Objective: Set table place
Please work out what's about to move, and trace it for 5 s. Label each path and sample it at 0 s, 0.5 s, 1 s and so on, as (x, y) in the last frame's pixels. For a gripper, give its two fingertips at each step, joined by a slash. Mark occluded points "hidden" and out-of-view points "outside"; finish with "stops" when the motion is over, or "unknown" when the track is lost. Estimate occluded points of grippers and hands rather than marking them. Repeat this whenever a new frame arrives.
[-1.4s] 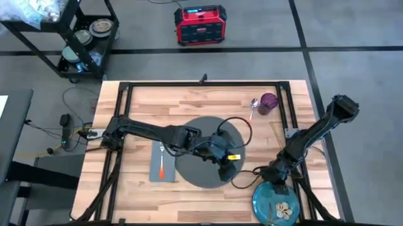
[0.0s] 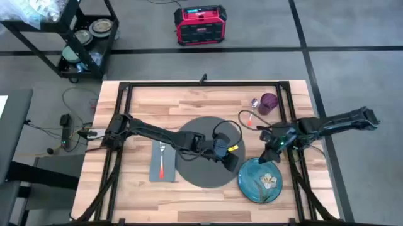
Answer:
teal plate with flower pattern: (260, 180) (260, 180) (260, 180) (261, 180) (261, 180) (262, 181) (262, 181) (263, 181) (269, 184) (274, 186) (274, 186)
left gripper: (233, 172)/(229, 169) (236, 176)/(233, 173) (239, 179)/(236, 176) (241, 179)/(238, 177) (243, 177)/(240, 176) (243, 177)/(241, 176) (243, 177)/(241, 176) (244, 178)/(242, 177) (248, 180)/(246, 178) stops
right gripper: (259, 163)/(263, 163) (262, 159)/(264, 158) (264, 154)/(266, 154) (265, 152)/(267, 153) (265, 152)/(267, 152) (265, 151)/(267, 152) (264, 151)/(266, 151) (264, 150)/(266, 151) (264, 150)/(266, 151) (265, 150)/(267, 151) (267, 152)/(269, 153)

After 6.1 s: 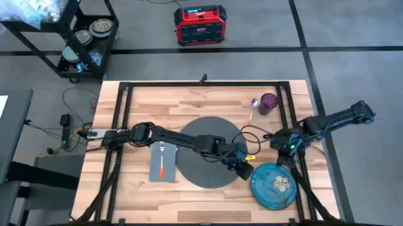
teal plate with flower pattern: (274, 186) (274, 186) (268, 186) (258, 178) (247, 166) (246, 165) (246, 165) (246, 161) (246, 162) (245, 161) (248, 162)
round gray placemat: (212, 152) (212, 152) (212, 152) (208, 148) (203, 142) stops
left gripper: (246, 181)/(243, 178) (241, 181)/(237, 178) (240, 181)/(237, 178) (240, 179)/(236, 176) (237, 171)/(233, 168) (233, 166)/(230, 163) (232, 167)/(229, 164) (229, 169)/(227, 166) (229, 166)/(227, 164) stops
right gripper: (277, 165)/(280, 166) (281, 178)/(285, 178) (271, 180)/(274, 181) (258, 175)/(261, 175) (250, 163)/(253, 163) (254, 158)/(257, 159) (258, 156)/(260, 157) stops

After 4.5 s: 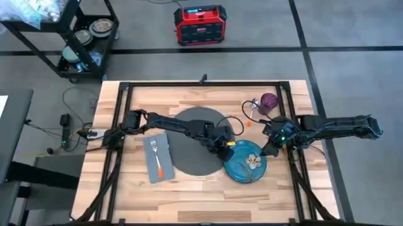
teal plate with flower pattern: (245, 161) (248, 162) (251, 163) (255, 164) (261, 166) (263, 166) (265, 167) (262, 171) (251, 168) stops
left gripper: (227, 163)/(225, 161) (228, 165)/(227, 163) (230, 165)/(229, 163) (236, 166)/(234, 165) (239, 170)/(237, 168) (232, 170)/(229, 169) (224, 171)/(222, 169) (222, 171)/(219, 169) (230, 170)/(227, 168) (230, 170)/(227, 168) (231, 175)/(228, 171)
right gripper: (259, 155)/(261, 156) (260, 155)/(262, 156) (260, 154)/(262, 155) (260, 153)/(262, 153) (260, 154)/(263, 154) (262, 159)/(265, 159) (263, 164)/(266, 164) (261, 170)/(264, 170) (247, 163)/(250, 163) stops

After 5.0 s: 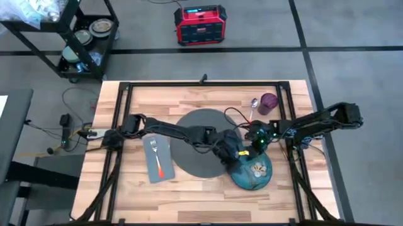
left gripper: (231, 175)/(228, 171) (212, 133)/(201, 138) (204, 114)/(189, 122) (210, 130)/(200, 135) (217, 146)/(211, 147) (222, 153)/(216, 153) (226, 158)/(221, 157) (227, 160)/(223, 159) (226, 162)/(222, 160) (228, 165)/(224, 163) (231, 166)/(227, 164)
right gripper: (247, 160)/(249, 160) (247, 160)/(249, 160) (247, 160)/(249, 160) (247, 160)/(249, 160) (247, 160)/(249, 160) (247, 160)/(249, 160) (247, 159)/(249, 159) (249, 159)/(252, 159) (253, 158)/(255, 158) (257, 159)/(259, 159) (258, 159)/(260, 160)

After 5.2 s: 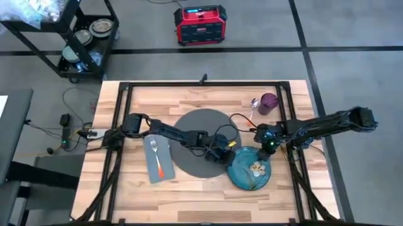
teal plate with flower pattern: (249, 168) (249, 169) (248, 169) (248, 171) (254, 173) (260, 174) (264, 181) (253, 177) (239, 169) (225, 161) (216, 155)
left gripper: (231, 166)/(228, 164) (228, 165)/(226, 163) (228, 164)/(225, 163) (231, 167)/(228, 165) (236, 174)/(233, 172) (239, 174)/(237, 173) (244, 174)/(242, 175) (235, 167)/(234, 167) (223, 157)/(222, 157) (212, 147)/(210, 146) (204, 142)/(202, 141)
right gripper: (258, 159)/(260, 160) (258, 160)/(261, 161) (257, 161)/(260, 162) (255, 161)/(257, 161) (252, 158)/(255, 158) (250, 155)/(252, 155) (248, 145)/(251, 146) (248, 141)/(250, 141) (248, 137)/(250, 139) (248, 134)/(250, 136) (248, 128)/(249, 129)

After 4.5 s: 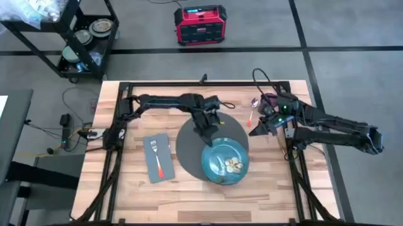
teal plate with flower pattern: (225, 161) (216, 155) (207, 149) (207, 144) (209, 142) (210, 142) stops
left gripper: (212, 147)/(210, 146) (204, 142)/(202, 141) (196, 137)/(194, 135) (195, 134)/(193, 132) (197, 132)/(195, 131) (198, 131)/(196, 130) (198, 129)/(194, 127) (197, 125)/(190, 123) (201, 105)/(194, 103) (212, 90)/(194, 98) (214, 90)/(196, 102)
right gripper: (248, 134)/(250, 136) (248, 128)/(249, 129) (247, 121)/(249, 122) (247, 120)/(249, 122) (246, 121)/(248, 122) (246, 121)/(248, 122) (246, 121)/(247, 122) (246, 121)/(247, 122) (247, 123)/(249, 124) (251, 116)/(256, 117) (259, 126)/(264, 126)

